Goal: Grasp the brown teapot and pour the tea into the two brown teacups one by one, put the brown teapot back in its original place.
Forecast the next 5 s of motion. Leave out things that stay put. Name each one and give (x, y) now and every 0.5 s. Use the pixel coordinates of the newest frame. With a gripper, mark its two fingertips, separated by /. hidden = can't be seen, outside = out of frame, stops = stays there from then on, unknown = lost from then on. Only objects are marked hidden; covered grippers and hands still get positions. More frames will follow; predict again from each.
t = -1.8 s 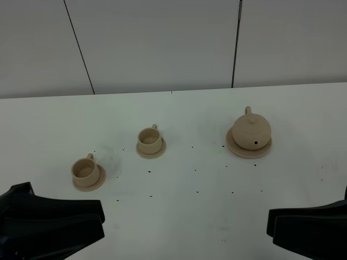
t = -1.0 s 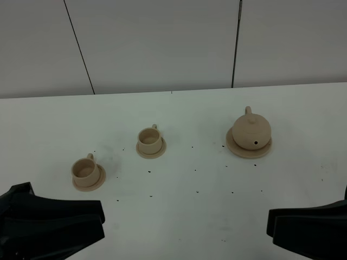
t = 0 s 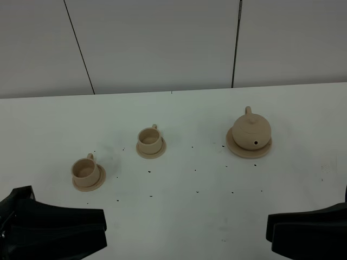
left gripper: (105, 236)/(105, 220) (97, 243)/(95, 227) outside outside outside outside outside outside outside outside outside
right gripper: (273, 237)/(267, 227) (272, 244)/(267, 231) (272, 245)/(267, 232) (272, 245)/(267, 231) (268, 228)/(268, 219) (268, 213)/(271, 205) (268, 188)/(273, 182) (266, 140)/(274, 137) (267, 116)/(278, 114) (270, 102)/(283, 101) (269, 89)/(283, 89)

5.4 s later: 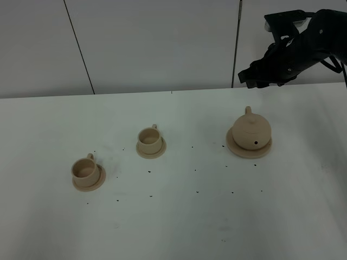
right gripper: (249, 87)/(261, 87) (245, 92)/(260, 91) (242, 97)/(258, 94) (241, 101)/(258, 95) (241, 107)/(258, 101) (244, 111)/(261, 104) (249, 110)/(267, 103) (260, 110)/(277, 104) (261, 111)/(278, 105) (263, 111)/(280, 105) (267, 112)/(283, 106)

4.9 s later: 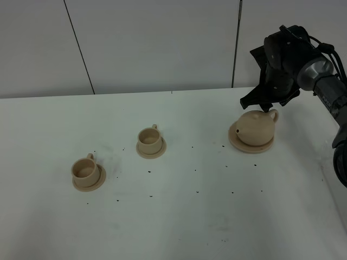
right gripper: (266, 112)/(283, 106) (267, 112)/(284, 106) (270, 108)/(287, 101) (270, 105)/(287, 98) (272, 108)/(289, 101) (274, 108)/(291, 101) (274, 108)/(291, 101) (273, 109)/(289, 102) stops

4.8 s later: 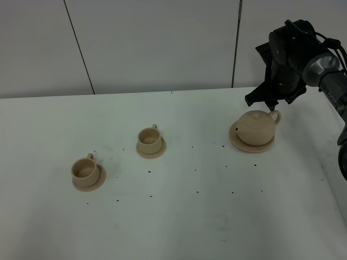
right gripper: (272, 110)/(289, 104) (272, 111)/(289, 104) (272, 111)/(289, 104) (273, 112)/(290, 105) (279, 111)/(296, 104) (285, 110)/(303, 103) (289, 110)/(307, 103) (284, 116)/(302, 111) (282, 117)/(299, 113) (280, 118)/(297, 113) (279, 118)/(296, 114)

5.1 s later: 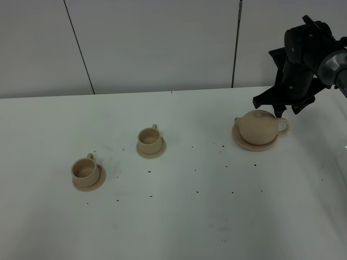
right gripper: (279, 118)/(296, 114) (279, 118)/(296, 113) (286, 126)/(303, 122) (287, 126)/(304, 122) (284, 112)/(298, 107) (283, 110)/(292, 102) (282, 120)/(290, 113) (281, 131)/(288, 124) (281, 134)/(288, 127) (280, 139)/(287, 132) (280, 137)/(286, 131)

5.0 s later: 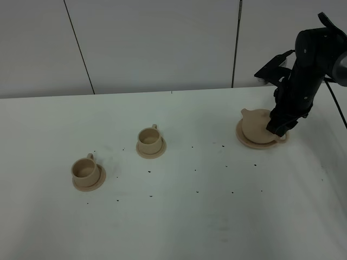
right gripper: (280, 136)/(286, 130) (281, 144)/(287, 137) (282, 135)/(286, 129) stops

